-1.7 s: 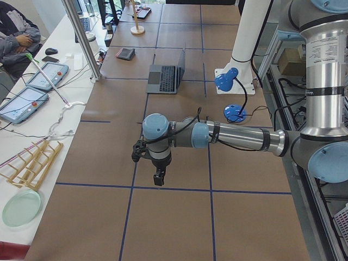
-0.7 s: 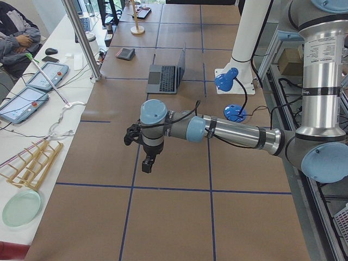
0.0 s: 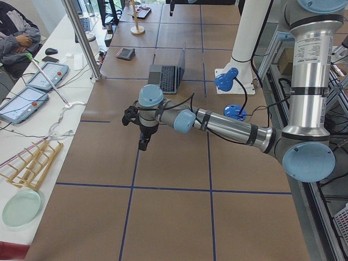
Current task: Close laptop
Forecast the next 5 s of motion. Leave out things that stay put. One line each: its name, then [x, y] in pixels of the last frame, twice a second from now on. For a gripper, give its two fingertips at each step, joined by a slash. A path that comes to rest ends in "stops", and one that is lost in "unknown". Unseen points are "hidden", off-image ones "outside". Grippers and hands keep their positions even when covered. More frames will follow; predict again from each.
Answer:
robot's left gripper: [144, 150]/[151, 134] [159, 129]/[165, 115] [176, 114]/[181, 101] [185, 98]/[189, 87] [191, 84]/[191, 83] [191, 77]/[191, 77] [190, 75]/[190, 75] [185, 75]/[186, 75] [177, 72]/[177, 72] [169, 72]/[169, 72] [163, 75]/[163, 75]
robot's right gripper: [171, 18]/[171, 16] [179, 28]/[178, 27] [189, 41]/[187, 40] [196, 51]/[195, 50] [196, 53]/[196, 53] [194, 53]/[194, 53] [188, 52]/[188, 52] [183, 50]/[183, 50] [180, 49]/[180, 49] [176, 49]/[176, 49] [166, 52]/[166, 52]

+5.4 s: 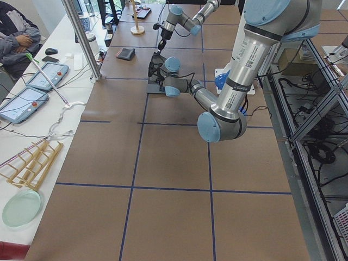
robot's left gripper: [158, 79]/[158, 79] [155, 87]/[155, 87] [154, 92]/[154, 88] [149, 100]/[150, 89] [141, 122]/[148, 111] [141, 156]/[150, 142] [153, 183]/[162, 166] [160, 190]/[166, 170] [160, 189]/[163, 169] [157, 188]/[161, 168] [157, 188]/[161, 168]
robot's right gripper: [159, 56]/[159, 56] [156, 61]/[156, 61] [157, 60]/[158, 59] [155, 46]/[157, 42] [158, 25]/[158, 20] [166, 7]/[164, 2] [173, 2]/outside stops

